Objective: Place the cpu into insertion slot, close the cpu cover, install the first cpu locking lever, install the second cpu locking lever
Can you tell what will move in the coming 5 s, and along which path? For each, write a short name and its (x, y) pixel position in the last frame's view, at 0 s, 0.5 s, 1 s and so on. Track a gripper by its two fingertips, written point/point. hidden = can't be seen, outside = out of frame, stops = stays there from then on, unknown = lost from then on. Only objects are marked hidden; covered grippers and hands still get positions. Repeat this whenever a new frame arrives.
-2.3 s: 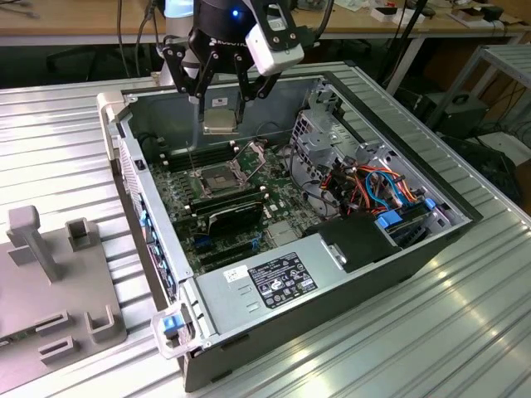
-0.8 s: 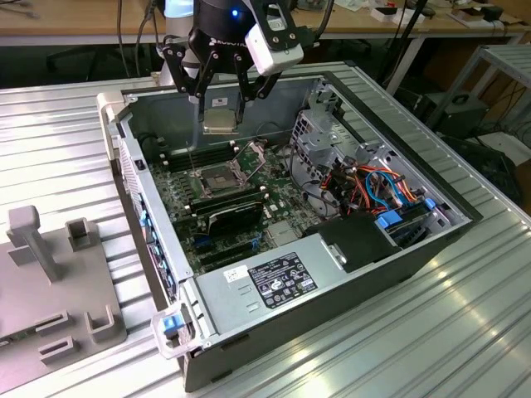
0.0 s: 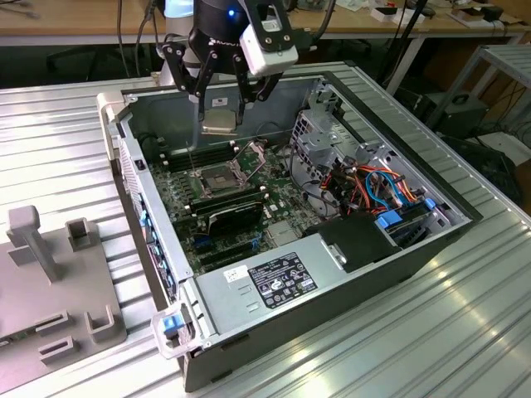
gripper: (237, 122)/(204, 118) (237, 123)/(205, 118) (237, 124)/(205, 118) (237, 124)/(205, 117) (236, 123)/(205, 115) (235, 121)/(204, 113) (233, 118)/(203, 110) (234, 116)/(204, 108) stops

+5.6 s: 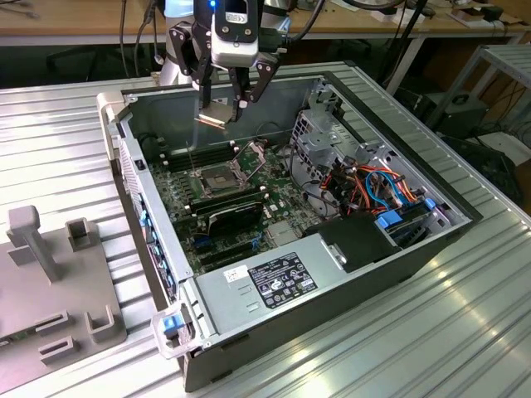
square silver CPU: (216, 114) (216, 114) (218, 114) (222, 113) (226, 113) stops
gripper: (235, 119)/(207, 107) (235, 119)/(207, 107) (235, 120)/(209, 107) (236, 120)/(211, 106) (243, 118)/(219, 105) (246, 118)/(221, 104) (245, 118)/(221, 104) (245, 120)/(222, 105) (245, 121)/(223, 106) (245, 122)/(225, 106) (247, 122)/(228, 106)

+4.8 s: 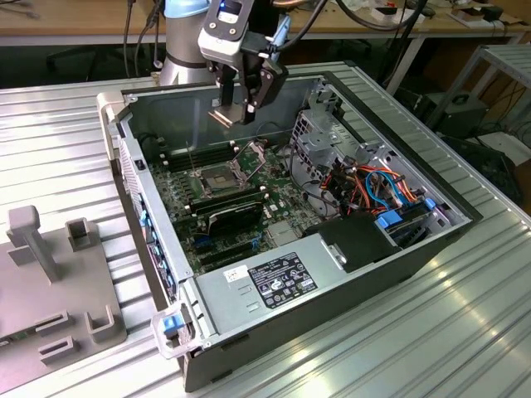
square silver CPU: (230, 114) (230, 114) (230, 115) (230, 118) (229, 120) (229, 122) (229, 124) stops
gripper: (246, 122)/(227, 106) (247, 122)/(228, 106) (247, 122)/(228, 106) (246, 126)/(228, 110) (246, 128)/(227, 112) (246, 129)/(227, 113) (245, 131)/(227, 115) (245, 133)/(227, 117) stops

